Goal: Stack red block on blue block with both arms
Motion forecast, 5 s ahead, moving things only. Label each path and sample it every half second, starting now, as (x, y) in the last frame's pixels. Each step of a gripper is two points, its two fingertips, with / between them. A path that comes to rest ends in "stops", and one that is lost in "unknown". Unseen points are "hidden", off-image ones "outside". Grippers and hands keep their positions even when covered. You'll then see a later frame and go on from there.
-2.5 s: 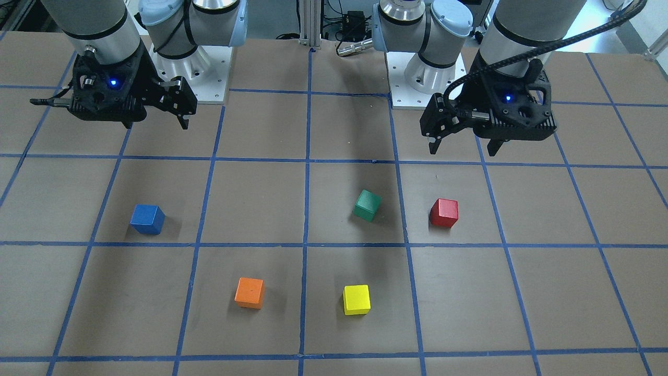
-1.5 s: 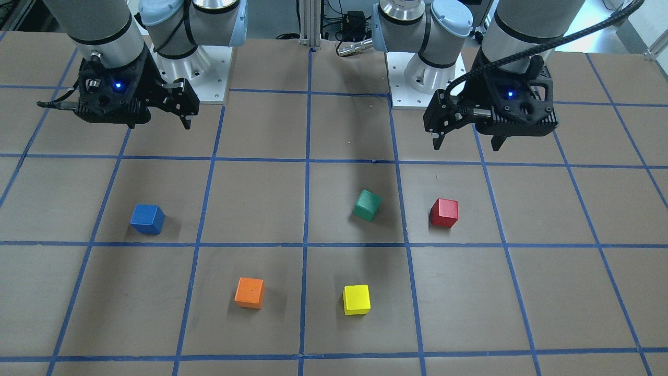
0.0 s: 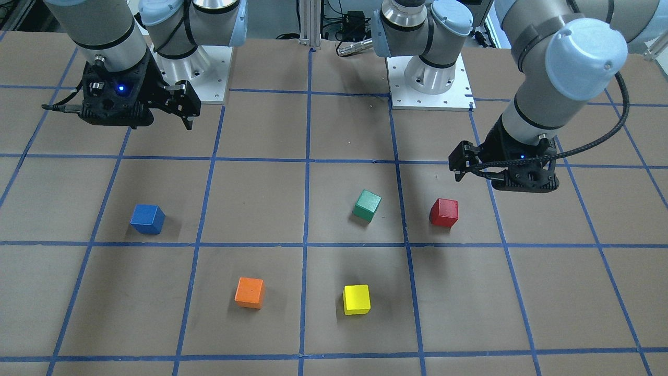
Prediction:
red block: (444, 213) (444, 213) (444, 213) (444, 213) (423, 217) (394, 223) (365, 229) (336, 233) (307, 238) stops
robot's left gripper: (494, 197)/(452, 194) (474, 213)/(437, 205) (466, 215)/(432, 206) (459, 216)/(430, 209) (446, 220)/(426, 216) (410, 226)/(388, 223) (359, 234)/(335, 234) (325, 247)/(302, 248) (318, 243)/(296, 243) (318, 242)/(293, 242) (347, 247)/(305, 249)

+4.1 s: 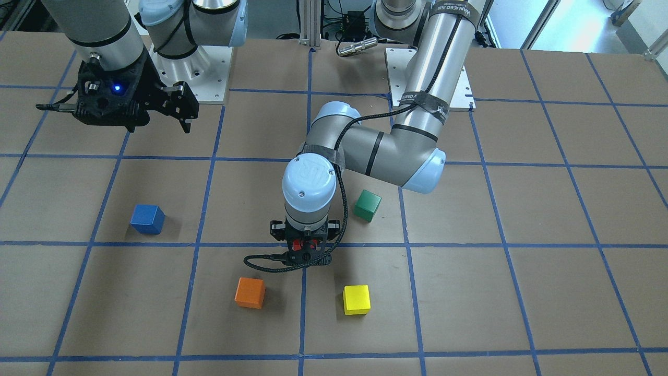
red block: (302, 239) (302, 239) (302, 239) (302, 239) (302, 239) (302, 239) (302, 239) (302, 239) (304, 240) (305, 240) (268, 240)
robot's left gripper: (318, 241)/(296, 242) (320, 242)/(290, 243) (357, 245)/(315, 248) (434, 216)/(386, 215) (485, 163)/(432, 158) (496, 151)/(444, 147) stops
robot's right gripper: (187, 130)/(136, 129) (187, 130)/(137, 129) (189, 135)/(139, 133) (199, 165)/(149, 166) (266, 205)/(220, 214) (305, 221)/(265, 233) (313, 222)/(276, 235) (316, 223)/(281, 236) (321, 222)/(287, 235) (315, 226)/(294, 235) (310, 227)/(288, 235)

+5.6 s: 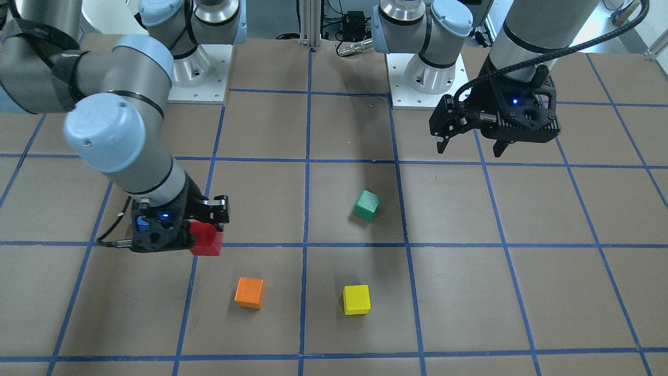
red block: (206, 239) (168, 223) (134, 209) (134, 210) (134, 211) (136, 211) stops
robot's right gripper: (226, 227)/(199, 230) (160, 213)/(133, 214) (149, 200)/(124, 201) (141, 200)/(116, 201) (147, 199)/(123, 201) (149, 202)/(125, 204) (154, 199)/(130, 201) (154, 199)/(127, 201) (152, 195)/(111, 198) (130, 177)/(83, 181) (159, 160)/(107, 164)

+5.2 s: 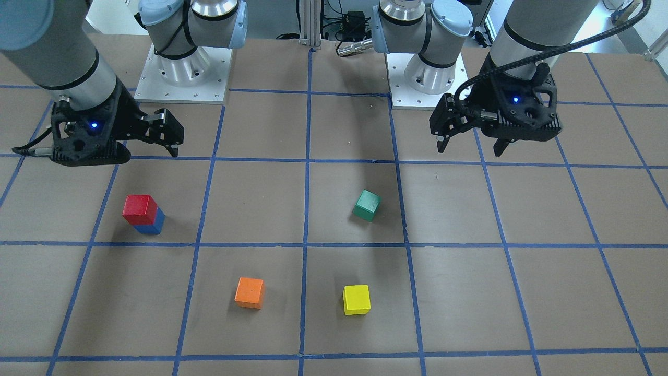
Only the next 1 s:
robot's right gripper: (174, 154)/(122, 157) (186, 140)/(133, 141) (185, 140)/(133, 142)

